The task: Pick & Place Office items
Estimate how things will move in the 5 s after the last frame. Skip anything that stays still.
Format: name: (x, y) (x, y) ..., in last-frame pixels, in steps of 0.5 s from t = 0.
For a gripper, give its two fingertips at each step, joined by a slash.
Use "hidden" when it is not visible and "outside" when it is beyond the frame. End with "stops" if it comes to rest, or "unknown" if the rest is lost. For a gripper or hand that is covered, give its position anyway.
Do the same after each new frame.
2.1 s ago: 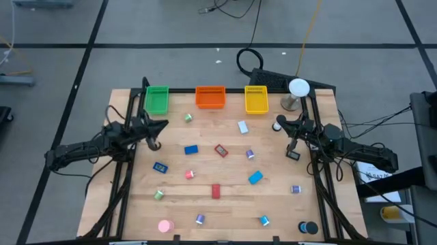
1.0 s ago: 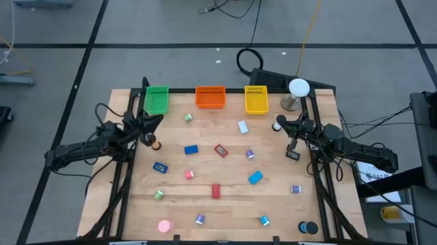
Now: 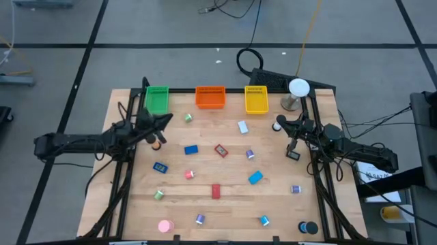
robot's left gripper: (174, 115)/(174, 115) (183, 109)/(183, 109) (193, 111)/(193, 111) (194, 108)/(194, 108) (194, 110)/(195, 110) (194, 119)/(194, 120) (188, 127)/(189, 128) (189, 122)/(190, 123) (186, 115)/(191, 121) (186, 113)/(190, 119) (187, 118)/(191, 123)

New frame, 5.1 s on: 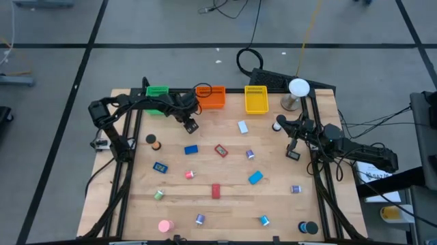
robot's left gripper: (187, 118)/(192, 124) (189, 120)/(192, 124) (195, 120)/(197, 124) (210, 127)/(211, 131) (208, 127)/(210, 131) (214, 128)/(215, 133) (212, 131)/(214, 135) (210, 133)/(212, 138) (203, 131)/(206, 139) (205, 126)/(210, 136) (208, 124)/(213, 135)

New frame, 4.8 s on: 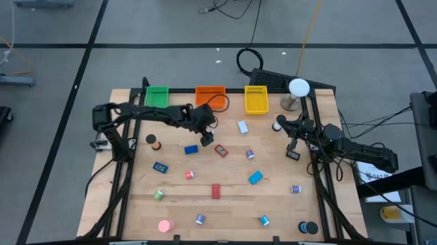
green thread spool: (211, 131) hidden hidden hidden hidden hidden hidden hidden (161, 97) (162, 97) hidden
robot's left gripper: (208, 125)/(213, 136) (209, 124)/(213, 135) (211, 127)/(213, 132) (186, 101)/(190, 105) (158, 89)/(163, 91) (155, 91)/(160, 91) (159, 94)/(164, 94) (160, 94)/(165, 94) (159, 95)/(166, 95) (157, 93)/(164, 94) (158, 102)/(159, 102)

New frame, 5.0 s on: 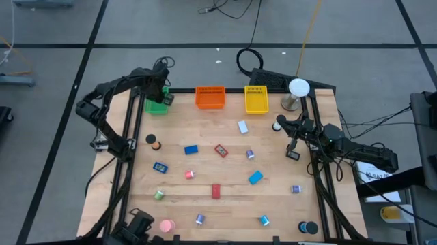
green plastic basket: (156, 100) (157, 100) (157, 100) (160, 102) (162, 103) (162, 103) (162, 103) (165, 102) stops
robot's left gripper: (158, 102)/(159, 102) (162, 101)/(163, 101) (164, 104)/(164, 104) (169, 103)/(169, 103) (169, 101)/(170, 101) (165, 92)/(165, 92) (167, 91)/(167, 91) (172, 90)/(173, 90) (176, 91)/(177, 91) (169, 86)/(170, 86) (184, 106)/(184, 106)

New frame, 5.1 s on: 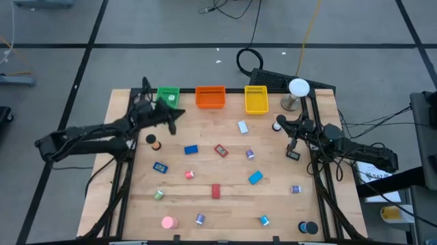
white bottle with black cap: (279, 123) (279, 123) (279, 123) (279, 123) (279, 123) (279, 123) hidden hidden (272, 115) hidden hidden
robot's left gripper: (186, 111)/(186, 112) (189, 128)/(189, 128) (189, 125)/(189, 125) stops
robot's right gripper: (278, 124)/(278, 124) (278, 124)/(278, 124) (281, 119)/(281, 119) (282, 114)/(282, 113) (280, 115)/(281, 115) (279, 119)/(287, 115) (274, 122)/(286, 115) (277, 123)/(286, 117) (276, 119)/(281, 115) (275, 114)/(281, 110) (268, 113)/(281, 105)

